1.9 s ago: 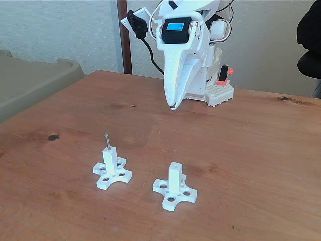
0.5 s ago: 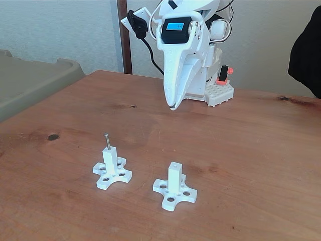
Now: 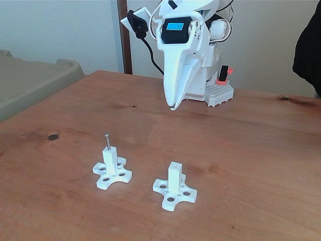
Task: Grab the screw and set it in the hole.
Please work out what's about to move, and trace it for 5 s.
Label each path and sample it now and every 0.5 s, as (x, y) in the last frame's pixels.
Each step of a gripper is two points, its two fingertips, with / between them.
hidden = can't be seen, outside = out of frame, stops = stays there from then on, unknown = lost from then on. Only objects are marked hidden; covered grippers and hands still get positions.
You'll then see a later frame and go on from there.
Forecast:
gripper: (173, 107)/(173, 107) (173, 107)/(173, 107) (173, 102)/(173, 102) (157, 88)/(157, 88) (130, 104)/(120, 106) (123, 111)/(112, 114) (123, 120)/(111, 124) (116, 120)/(103, 124) (112, 128)/(99, 133) (111, 134)/(98, 140) (112, 138)/(99, 144)

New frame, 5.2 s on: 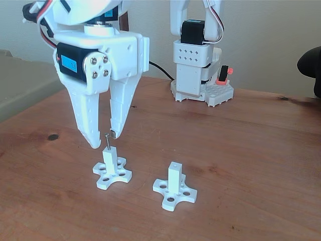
silver metal screw: (108, 143) (108, 143) (109, 143) (109, 142) (110, 140) (117, 132) (136, 132) (157, 136) (168, 141) (174, 145) (175, 146)
gripper: (111, 141)/(98, 147) (111, 142)/(102, 146) (111, 144)/(104, 147) (110, 147)/(107, 148) (107, 145)/(106, 145) (119, 137)/(118, 138) (138, 137)/(137, 137) (158, 140)/(157, 141) (174, 145)/(173, 145) (176, 150)/(175, 151) (177, 150)/(177, 151)

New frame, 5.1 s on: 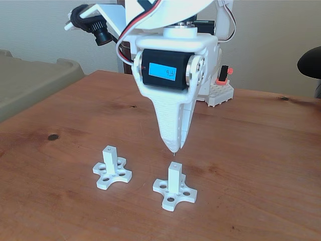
silver metal screw: (175, 146) (174, 151) (174, 153) (175, 155) (176, 157) stops
gripper: (177, 150)/(177, 151) (177, 155)/(176, 156) (177, 157)/(176, 158) (177, 159)/(177, 160) (179, 162)/(178, 163) (179, 162)/(178, 163) (179, 162)/(178, 163) (179, 162)/(178, 163) (179, 162)/(178, 163) (179, 163)/(177, 166) (179, 163)/(176, 168)

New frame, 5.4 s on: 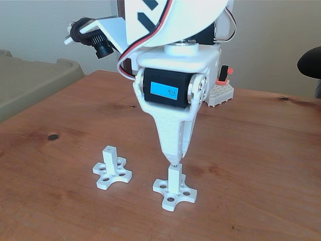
gripper: (180, 161)/(178, 164) (180, 161)/(176, 166) (180, 161)/(176, 167) (180, 161)/(175, 169) (180, 160)/(172, 172) (181, 155)/(168, 175) (182, 146)/(166, 173) (167, 102)/(159, 107) (176, 83)/(176, 83) (175, 99)/(175, 99) (175, 107)/(175, 107)

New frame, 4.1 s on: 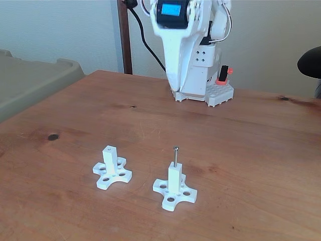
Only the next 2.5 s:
gripper: (175, 91)/(175, 91) (175, 100)/(175, 100) (175, 108)/(175, 108) (174, 114)/(174, 114) (173, 110)/(173, 110) (171, 107)/(171, 107)

